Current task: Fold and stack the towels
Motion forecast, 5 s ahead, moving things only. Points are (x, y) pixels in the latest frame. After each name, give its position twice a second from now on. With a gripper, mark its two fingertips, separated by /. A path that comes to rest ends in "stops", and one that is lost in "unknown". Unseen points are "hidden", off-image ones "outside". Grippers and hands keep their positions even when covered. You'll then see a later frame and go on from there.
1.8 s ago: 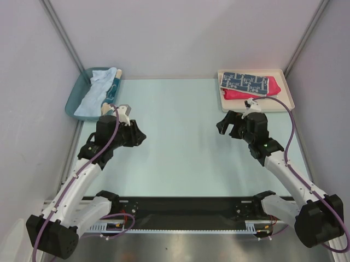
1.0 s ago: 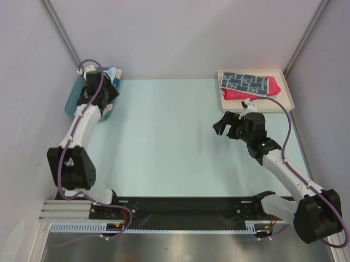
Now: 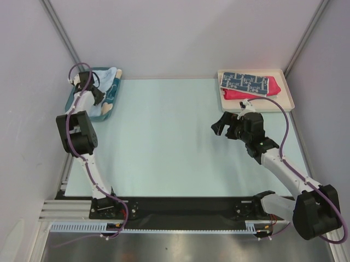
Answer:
light blue towel: (96, 93) (103, 85) (144, 111) (179, 137) (172, 141) (180, 138) (180, 138) (180, 138) (181, 137) (187, 141) (189, 142)
robot's left gripper: (100, 100)/(100, 100) (99, 66)/(99, 66) (142, 77)/(142, 77) (154, 111)/(158, 110) (149, 121)/(156, 118) (147, 133)/(153, 131) (150, 140)/(155, 139) (151, 142)/(156, 141) (152, 145)/(158, 144) (157, 149)/(164, 147) (167, 148)/(175, 147)
robot's right gripper: (212, 126)/(227, 129) (212, 126)/(227, 129) (211, 127)/(226, 129) (208, 128)/(223, 130) (194, 155)/(207, 154) (190, 161)/(201, 163) (188, 157)/(196, 159) (187, 158)/(192, 160) (194, 156)/(194, 156) (218, 143)/(218, 143) (225, 145)/(225, 145)

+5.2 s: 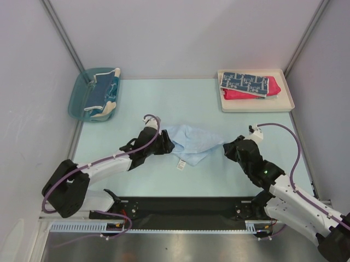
light blue towel: (190, 142) (189, 142) (189, 142) (189, 142) (190, 139) (191, 132) (190, 125) (190, 118) (188, 110) (184, 102) (181, 97)
robot's left gripper: (165, 146)/(174, 145) (165, 149)/(173, 150) (165, 151)/(173, 153) (171, 148)/(175, 149) (175, 136)/(175, 136) (163, 107)/(163, 107) (147, 99)/(147, 99) (130, 93)/(130, 93) (129, 67)/(129, 67) (135, 38)/(135, 38) (140, 35)/(140, 35)
robot's right gripper: (225, 145)/(225, 145) (225, 145)/(225, 145) (225, 145)/(225, 145) (225, 146)/(225, 146) (228, 138)/(228, 138) (232, 99)/(232, 99) (248, 81)/(248, 81) (261, 71)/(261, 71) (257, 48)/(257, 48) (224, 35)/(224, 35) (217, 28)/(217, 28)

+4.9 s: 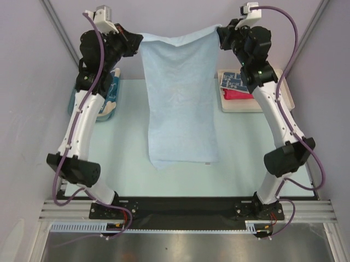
light blue towel: (181, 97) (181, 98) (182, 110) (182, 113) (181, 100) (180, 105) (181, 113) (182, 119) (182, 121) (182, 122) (182, 124)
robot's left gripper: (141, 35)/(141, 35) (146, 44)/(146, 44) (149, 79)/(149, 79) (147, 85)/(147, 85) (144, 53)/(144, 53) (144, 60)/(144, 60) (147, 90)/(147, 90) (157, 116)/(157, 116) (153, 118)/(153, 118) (154, 121)/(154, 121) (154, 126)/(154, 126)
robot's right gripper: (218, 29)/(218, 29) (211, 37)/(211, 37) (214, 65)/(214, 65) (216, 78)/(216, 78) (211, 44)/(211, 44) (208, 59)/(208, 59) (209, 83)/(209, 83) (212, 110)/(212, 110) (214, 115)/(214, 115) (215, 116)/(215, 116) (214, 122)/(214, 122)

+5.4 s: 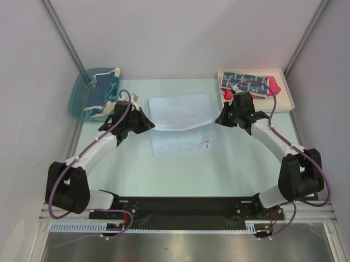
robot's left gripper: (154, 126)/(154, 126) (154, 133)/(154, 133) (153, 133)/(153, 133) (155, 149)/(155, 149) (158, 151)/(158, 151) (156, 150)/(156, 150) (155, 157)/(157, 156) (146, 114)/(153, 111) (145, 109)/(151, 106) (152, 107)/(156, 105) (154, 104)/(156, 103)
robot's right gripper: (217, 121)/(217, 121) (217, 128)/(217, 128) (219, 128)/(219, 128) (217, 144)/(217, 144) (216, 147)/(216, 147) (218, 145)/(218, 145) (216, 154)/(220, 155) (212, 111)/(219, 113) (210, 101)/(216, 103) (209, 102)/(214, 104) (209, 102)/(212, 103)

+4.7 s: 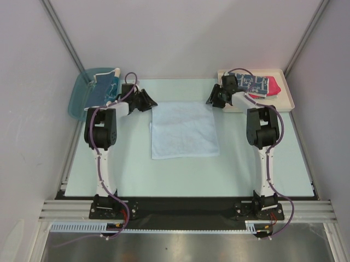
light blue towel: (184, 130) (184, 129) (183, 125) (183, 116) (183, 113) (183, 114) (183, 118) (184, 123) (184, 126) stops
robot's left gripper: (154, 106)/(157, 104) (155, 100)/(155, 100) (152, 97)/(152, 97) (149, 88)/(149, 88) (148, 83)/(148, 83) (147, 89)/(147, 89) (148, 99)/(148, 99) (152, 116)/(152, 116) (152, 121)/(152, 121) (153, 127)/(153, 127) (153, 134)/(154, 134)
robot's right gripper: (208, 103)/(213, 105) (212, 102)/(212, 102) (212, 95)/(212, 95) (213, 80)/(213, 80) (214, 82)/(214, 82) (213, 82)/(213, 82) (215, 92)/(215, 92) (219, 111)/(219, 111) (219, 119)/(219, 119) (219, 125)/(219, 125) (218, 129)/(221, 130)

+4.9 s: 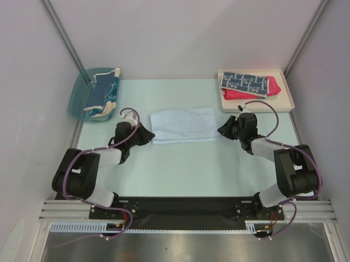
light blue towel: (184, 126) (184, 126) (184, 126) (184, 126) (185, 126) (190, 119) (200, 107) (210, 96) (225, 82) (234, 79) (241, 74)
robot's left gripper: (153, 134)/(154, 134) (150, 132)/(152, 131) (159, 128)/(161, 128) (162, 131)/(164, 130) (159, 124)/(161, 124) (157, 125)/(158, 125) (159, 128)/(160, 128) stops
robot's right gripper: (218, 129)/(220, 130) (219, 126)/(222, 127) (211, 115)/(219, 117) (206, 124)/(215, 125) (210, 124)/(210, 124) (217, 108)/(217, 108) (222, 88)/(222, 88) (232, 79)/(232, 79) (244, 62)/(244, 62) (251, 63)/(251, 63) (261, 57)/(261, 57)

